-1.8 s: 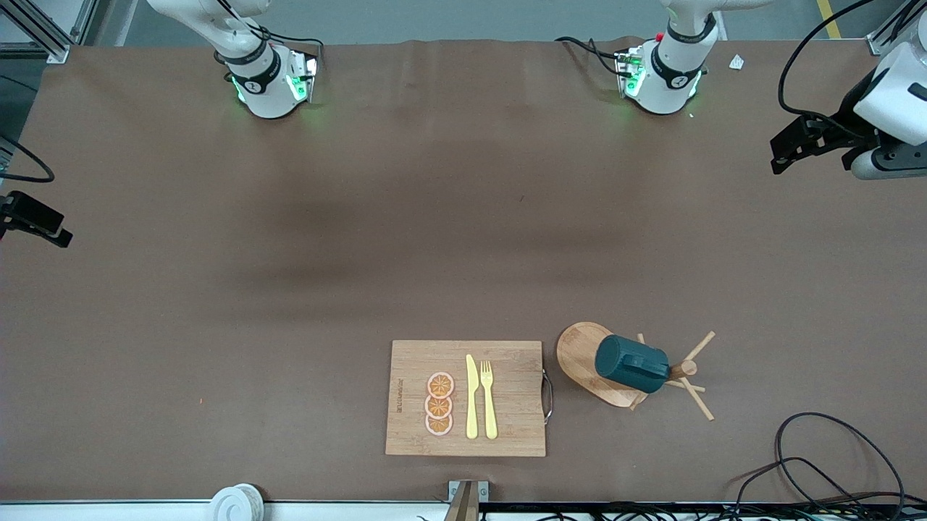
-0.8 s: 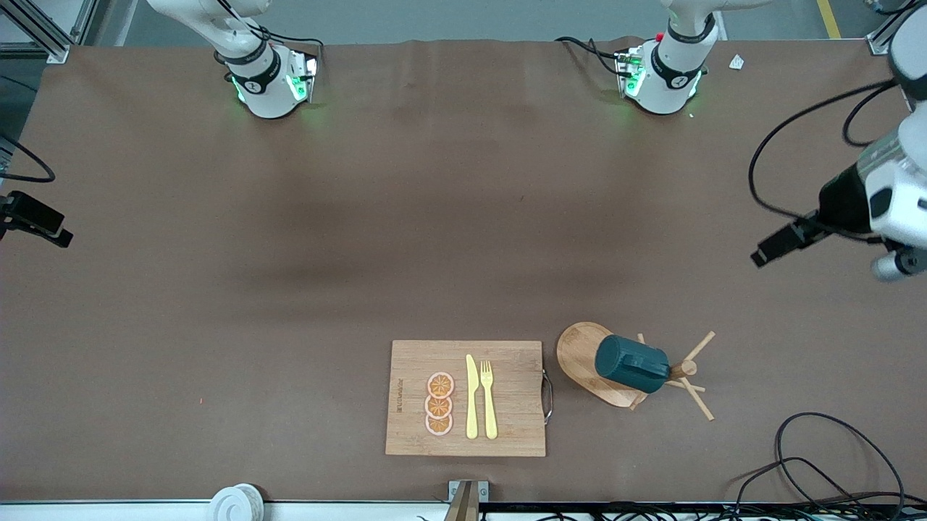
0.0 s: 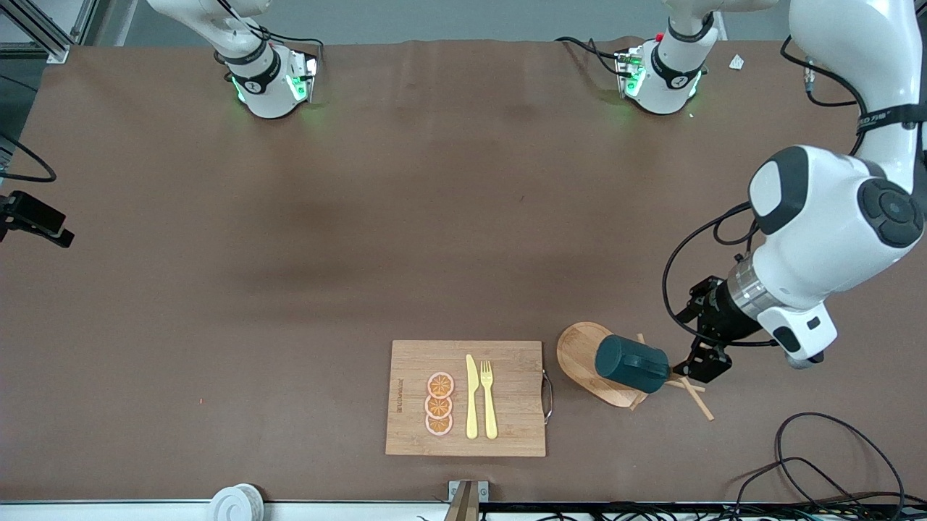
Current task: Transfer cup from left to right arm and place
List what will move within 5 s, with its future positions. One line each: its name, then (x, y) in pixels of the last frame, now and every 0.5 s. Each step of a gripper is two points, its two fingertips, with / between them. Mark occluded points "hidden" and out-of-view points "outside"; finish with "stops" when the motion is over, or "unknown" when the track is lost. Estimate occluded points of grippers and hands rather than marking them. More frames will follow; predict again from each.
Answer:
dark teal cup: (632, 363) (632, 363) (632, 363) (632, 363) (628, 367) (623, 369) (582, 347) (523, 320) (478, 301) (444, 287) (430, 272)
robot's left gripper: (678, 372)/(679, 323) (653, 383)/(651, 335) (643, 389)/(639, 342) (633, 389)/(629, 342) (629, 390)/(625, 346) (628, 391)/(624, 350) (590, 371)/(593, 330) (499, 323)/(523, 296) (452, 300)/(487, 285) (422, 286)/(458, 277) (414, 272)/(447, 267)

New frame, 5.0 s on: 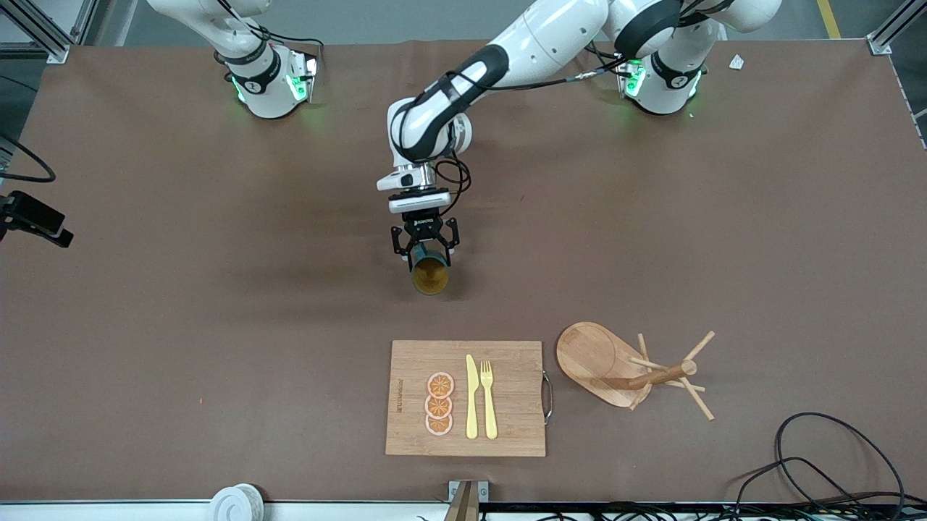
dark teal cup: (429, 271) (423, 252) (423, 250) (423, 250) (423, 250) (423, 250) (423, 250) hidden hidden (275, 308) (213, 329)
robot's left gripper: (413, 271)/(447, 266) (410, 257)/(442, 253) (398, 222)/(434, 216) (388, 186)/(425, 176) (427, 208)/(469, 187) (595, 310)/(634, 275) (721, 325)/(764, 292) (815, 242)/(873, 223) (828, 188)/(892, 179) (796, 175)/(859, 169) (790, 173)/(853, 168)
robot's right gripper: (3, 236)/(67, 241) (3, 236)/(66, 241) (3, 236)/(66, 241) (20, 236)/(81, 240) (126, 276)/(176, 278) (241, 296)/(284, 306) (376, 262)/(409, 286) (420, 246)/(450, 267) (428, 255)/(438, 262) (353, 291)/(355, 292) (196, 334)/(198, 334)

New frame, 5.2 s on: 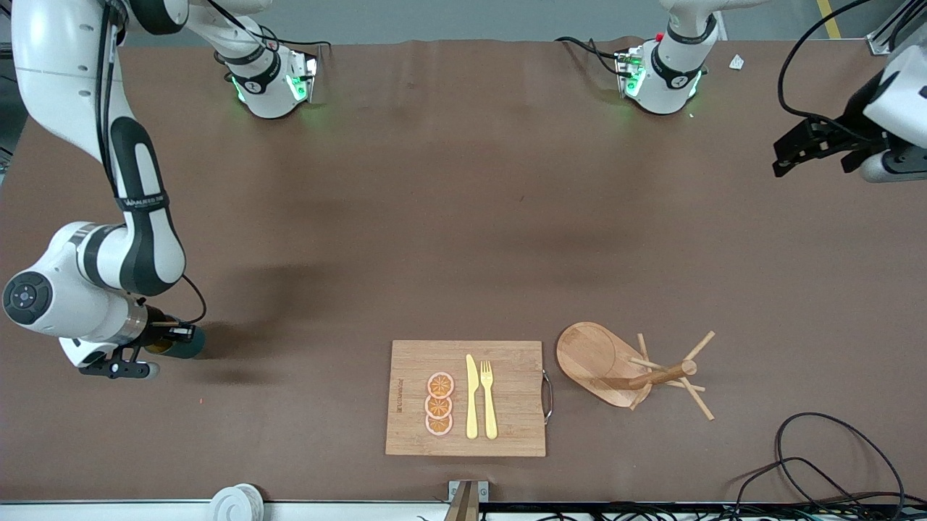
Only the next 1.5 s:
robot's right gripper: (184, 338)/(186, 338) (166, 352)/(195, 352) (81, 305)/(135, 302) (3, 238)/(68, 235)

